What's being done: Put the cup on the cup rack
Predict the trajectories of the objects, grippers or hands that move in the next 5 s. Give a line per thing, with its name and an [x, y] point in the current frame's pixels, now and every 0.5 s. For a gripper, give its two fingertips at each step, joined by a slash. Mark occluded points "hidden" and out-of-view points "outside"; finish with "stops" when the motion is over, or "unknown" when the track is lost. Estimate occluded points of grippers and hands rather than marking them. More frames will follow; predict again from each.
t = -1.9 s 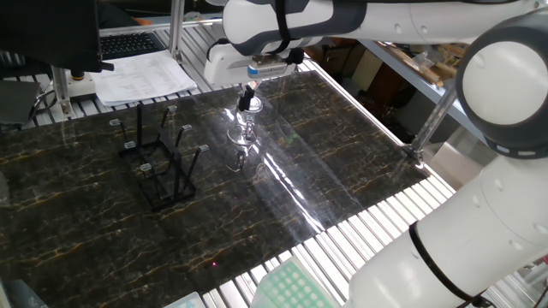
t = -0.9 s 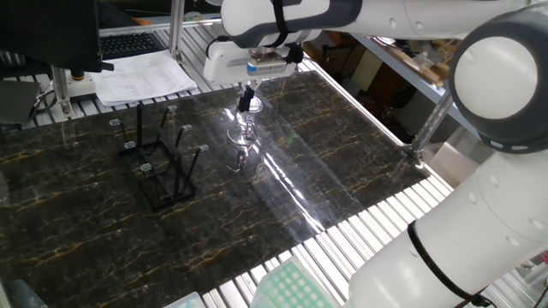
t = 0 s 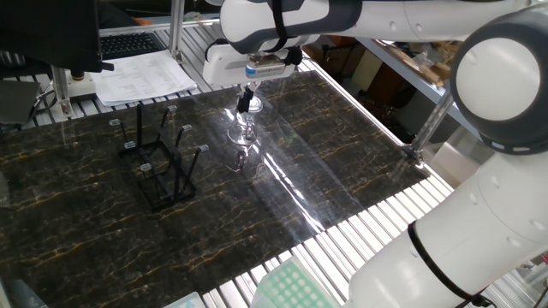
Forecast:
gripper: [243, 111]/[243, 111] [242, 111]/[242, 111] [242, 111]/[242, 111] [242, 114]/[242, 114] [245, 119]/[245, 119] [244, 120]/[244, 120] [242, 127]/[242, 127] stops

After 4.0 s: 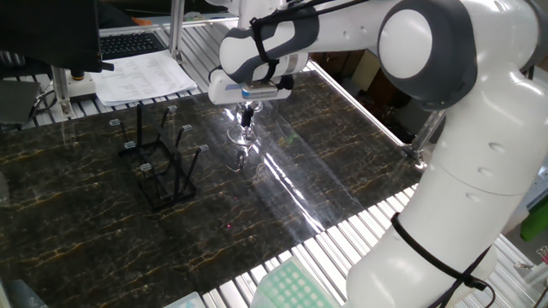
gripper: [245, 126]/[245, 126] [245, 126]/[245, 126] [244, 126]/[244, 126] [247, 125]/[247, 125] [247, 125]/[247, 125] [247, 125]/[247, 125] [247, 125]/[247, 125] [261, 125]/[232, 125] [264, 129]/[236, 129] stops

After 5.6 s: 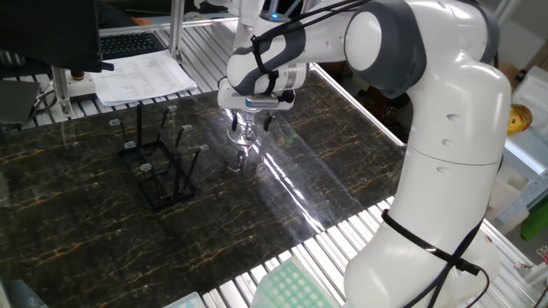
clear glass mug: [246, 121] [246, 121] [246, 121] [246, 121] [246, 121] [247, 121] [247, 120] [248, 111] [244, 104] [238, 98] [235, 96]
gripper: [263, 131]/[235, 131] [262, 127]/[235, 127] [263, 128]/[236, 129] [263, 128]/[236, 129] [263, 128]/[236, 129] [263, 128]/[236, 129] [252, 129]/[247, 129] [254, 118]/[249, 118] [253, 117]/[248, 117] [249, 107]/[244, 106] [245, 102]/[239, 102]

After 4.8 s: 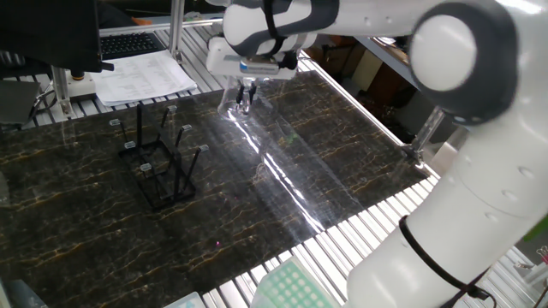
clear glass mug: [235, 96] [233, 95] [231, 95] [223, 96] [215, 105] [212, 115] [209, 124] [205, 129] [201, 138] [200, 144] [200, 149]
gripper: [246, 103]/[240, 103] [244, 102]/[239, 102] [244, 101]/[238, 102] [237, 100]/[231, 100] [227, 106]/[221, 106] [220, 123]/[214, 123] [219, 129]/[213, 129] [214, 133]/[208, 134] [210, 141]/[203, 141] [208, 147]/[202, 148] [209, 154]/[203, 154]

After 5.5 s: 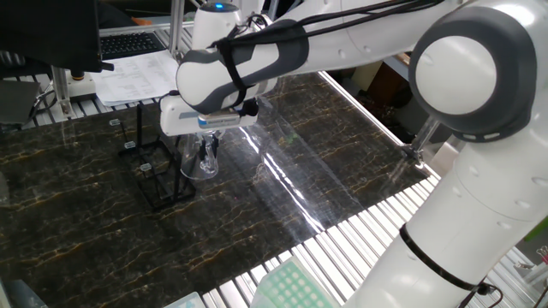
clear glass mug: [201, 152] [200, 161] [198, 163] [198, 163] [198, 164] [198, 165] [200, 164] [202, 162] [207, 162] [214, 164] [215, 166]
gripper: [210, 156]/[204, 157] [209, 164]/[203, 165] [207, 166]/[201, 168] [207, 167]/[201, 168] [207, 167]/[201, 168] [207, 167]/[201, 168] [207, 167]/[201, 168] [220, 164]/[187, 170] [228, 152]/[195, 156] stops

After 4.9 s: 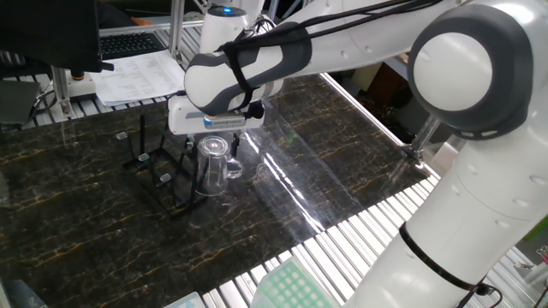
gripper: [230, 155]/[196, 159] [233, 148]/[199, 152] [239, 123]/[204, 127] [243, 107]/[209, 110] [248, 95]/[216, 101] [252, 95]/[223, 102] [252, 95]/[224, 102] [252, 95]/[224, 102] [252, 95]/[224, 102] [242, 92]/[242, 92] [240, 101]/[240, 101]

